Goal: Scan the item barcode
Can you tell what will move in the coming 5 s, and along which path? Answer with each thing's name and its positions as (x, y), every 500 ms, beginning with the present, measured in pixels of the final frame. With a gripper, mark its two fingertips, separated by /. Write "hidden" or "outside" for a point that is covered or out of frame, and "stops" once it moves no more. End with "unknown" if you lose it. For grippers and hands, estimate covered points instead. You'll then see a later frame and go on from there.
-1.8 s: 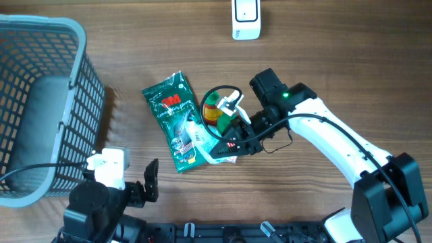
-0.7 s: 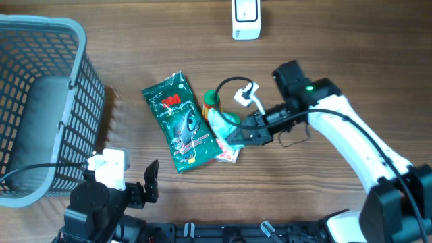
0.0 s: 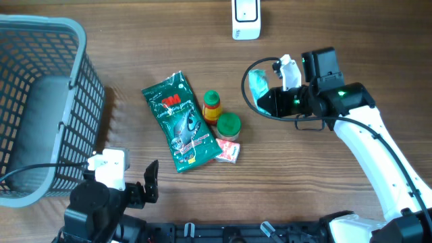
light teal wipes packet: (259, 89) (259, 59) (259, 29) (256, 14) hidden hidden hidden hidden hidden hidden hidden
robot's right gripper: (260, 102)/(263, 101) (280, 86)/(283, 87) (267, 48)/(269, 47) (255, 30)/(258, 30) (261, 37)/(264, 37) (395, 35)/(399, 36) outside outside (344, 53)/(370, 77) (287, 71)/(325, 80) (273, 95)/(315, 99)

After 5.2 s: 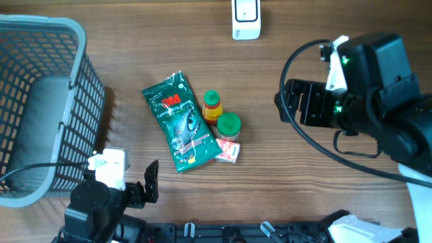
small jar with green lid: (228, 127) (228, 127) (228, 127) hidden hidden hidden hidden (256, 131) stops
robot's right gripper: (277, 98)/(320, 102) (258, 106)/(293, 120) (221, 122)/(252, 109) (214, 135)/(236, 113) (216, 132)/(235, 116) (220, 131)/(236, 119) (239, 130)/(259, 120) (239, 113)/(270, 121) (244, 99)/(277, 107) (244, 119)/(274, 125) (240, 131)/(269, 135)

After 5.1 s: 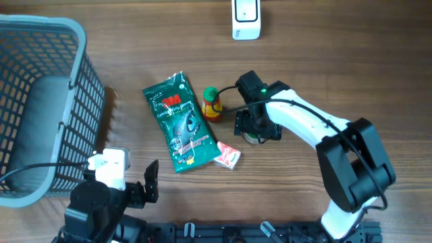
small jar with green lid: (256, 131) (257, 130) (253, 139) (249, 148) (249, 153) (251, 120) (256, 48) (255, 13) (248, 9) (324, 56) (400, 103)
robot's right gripper: (242, 132)/(267, 136) (246, 132)/(267, 135) (240, 154)/(261, 163) (235, 154)/(256, 164) (235, 153)/(256, 163) (229, 133)/(248, 140) (247, 32)/(267, 37) (237, 10)/(257, 10) (243, 7)/(263, 8) (406, 43)/(425, 59) (430, 97)/outside

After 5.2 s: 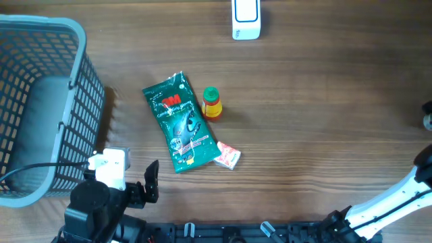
red sauce bottle with yellow label and green cap: (212, 105) (212, 105) (212, 105) (212, 105) (212, 106) (211, 107) (208, 108) (211, 115) (213, 122) (205, 138) (201, 142)
green 3M gloves packet: (181, 122) (181, 122) (181, 122) (181, 122) (181, 122) (181, 122) (179, 123) (175, 125) (171, 127) stops
robot's right gripper: (430, 112)/outside outside (338, 42)/(360, 66) (225, 71)/(254, 92) (221, 75)/(238, 103) (206, 95)/(223, 123) (194, 106)/(209, 128) (188, 108)/(198, 124) (193, 114)/(200, 130) (183, 142)/(188, 152) (180, 141)/(189, 155)

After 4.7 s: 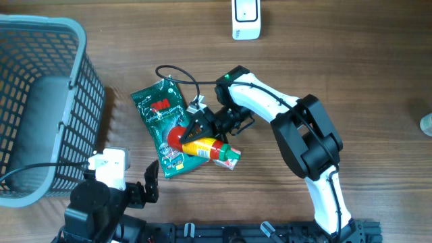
red sauce bottle with yellow label and green cap: (201, 145) (210, 135) (229, 98) (243, 60) (265, 34) (323, 59) (381, 84) (427, 105) (427, 104) hidden (427, 104)
robot's right gripper: (182, 143)/(188, 154) (191, 133)/(202, 143) (262, 81)/(277, 90) (271, 33)/(287, 44) (246, 5)/(259, 16) (266, 4)/(278, 17) (410, 51)/(420, 68) outside outside (282, 52)/(310, 69) (259, 115)/(293, 124)

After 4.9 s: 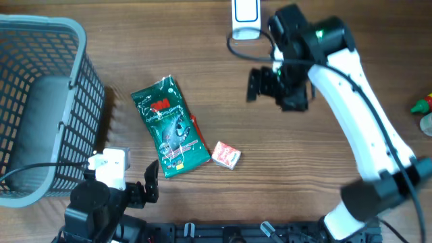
small pink tissue pack: (227, 155) (226, 155) (222, 151) (218, 147) (215, 156) (214, 199) (208, 170) (216, 121) (240, 86) (238, 32) (237, 11)
robot's right gripper: (250, 102)/(283, 110) (233, 156)/(249, 165) (228, 161)/(239, 171) (229, 161)/(230, 162) (220, 149)/(220, 147) (219, 192)/(218, 190) (210, 157)/(210, 156) (214, 132)/(215, 133) (243, 92)/(243, 94) (235, 40)/(235, 42) (233, 19)/(233, 21)

